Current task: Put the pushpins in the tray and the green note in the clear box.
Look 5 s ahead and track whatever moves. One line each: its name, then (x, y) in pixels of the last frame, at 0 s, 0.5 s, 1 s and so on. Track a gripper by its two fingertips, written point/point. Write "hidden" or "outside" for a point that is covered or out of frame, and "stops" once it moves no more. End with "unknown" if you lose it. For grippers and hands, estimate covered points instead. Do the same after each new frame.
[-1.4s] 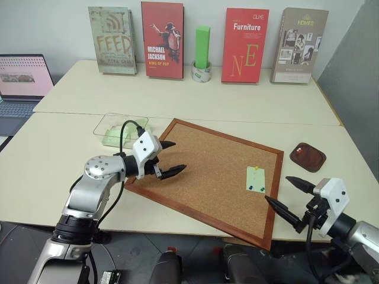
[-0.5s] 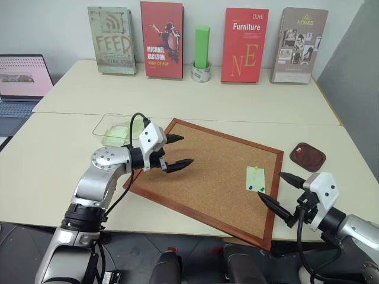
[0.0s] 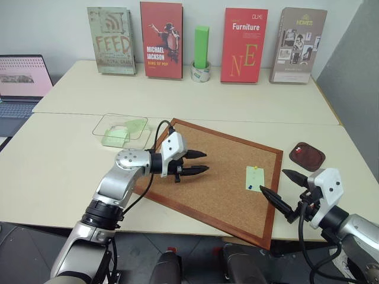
yellow pushpin: (256, 168) hidden hidden hidden hidden hidden hidden (301, 153) stops
left gripper: (207, 155)/(210, 167) (210, 163)/(211, 171) (212, 171)/(213, 175) (214, 177)/(214, 179) stops
right gripper: (259, 186)/(282, 170) (256, 179)/(276, 166) (253, 173)/(269, 162) (251, 167)/(261, 160) (252, 167)/(254, 165) (258, 157)/(259, 155) (306, 154)/(308, 153) (299, 155)/(310, 149) (281, 171)/(311, 163) (260, 182)/(284, 172) (258, 185)/(276, 176)

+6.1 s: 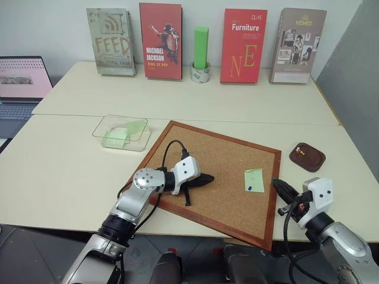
green pushpin: (274, 180) (302, 157) hidden (299, 156) (299, 156) (299, 156) (299, 156) (299, 156) (299, 156) (299, 156) hidden
blue pushpin: (250, 188) (250, 188) (250, 188) (250, 188) (250, 188) (250, 188) (250, 188) (250, 188) (249, 188) (248, 183) (246, 161)
green paper note: (255, 180) (255, 180) (255, 180) (255, 180) (255, 180) (254, 180) (254, 180) (254, 180) (254, 180) (254, 175) (254, 153)
left gripper: (214, 177)/(214, 179) (215, 177)/(215, 179) (215, 177)/(215, 179) (215, 177)/(215, 179) (215, 177)/(215, 179) (215, 177)/(215, 179) (214, 177)/(214, 179) (214, 177)/(214, 179) (214, 177)/(214, 178) (215, 173)/(215, 176) (217, 157)/(219, 163)
right gripper: (272, 180)/(275, 179) (300, 158)/(303, 156) (304, 160)/(307, 159) (297, 160)/(316, 147) (255, 180)/(273, 170) (249, 185)/(260, 177) (251, 185)/(254, 182) (250, 182)/(264, 174) (248, 186)/(255, 180) (247, 183)/(248, 180) (245, 161)/(247, 158)

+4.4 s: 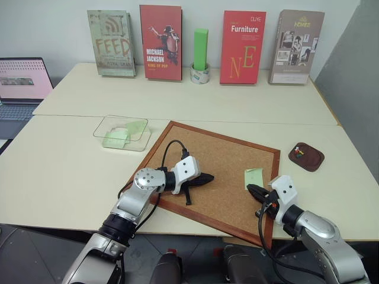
blue pushpin: (248, 187) (247, 166) (245, 144) (240, 143) (233, 148) (230, 149) (230, 144) (255, 134) hidden hidden hidden
green paper note: (254, 179) (254, 158) (253, 136) (249, 132) (241, 133) (238, 135) (239, 135) (235, 137) (231, 141) (228, 144) (224, 144)
left gripper: (214, 176)/(214, 178) (217, 160)/(218, 165) (219, 145)/(222, 153) (224, 132)/(231, 142) (231, 129)/(241, 136) (234, 130)/(238, 132) (235, 130)/(236, 131) (232, 130)/(234, 132) (230, 134)/(232, 136) (227, 138)/(229, 140) (223, 139)/(225, 141)
right gripper: (247, 187)/(249, 185) (246, 165)/(247, 163) (244, 144)/(246, 141) (239, 143)/(241, 139) (232, 148)/(234, 144) (228, 149)/(230, 145) (228, 145)/(230, 142) (253, 134)/(255, 130) (282, 146)/(284, 143) (304, 159)/(306, 157) (298, 159)/(317, 149)

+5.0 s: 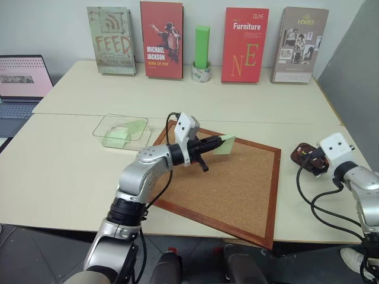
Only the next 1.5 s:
green paper note: (224, 144) (155, 128) (141, 129) (127, 130)
left gripper: (223, 139)/(225, 141) (155, 123)/(156, 125) (136, 122)/(146, 124) (117, 121)/(136, 122)
right gripper: (298, 159)/(317, 149) (221, 150)/(236, 125) (212, 157)/(224, 131) (202, 164)/(211, 137)

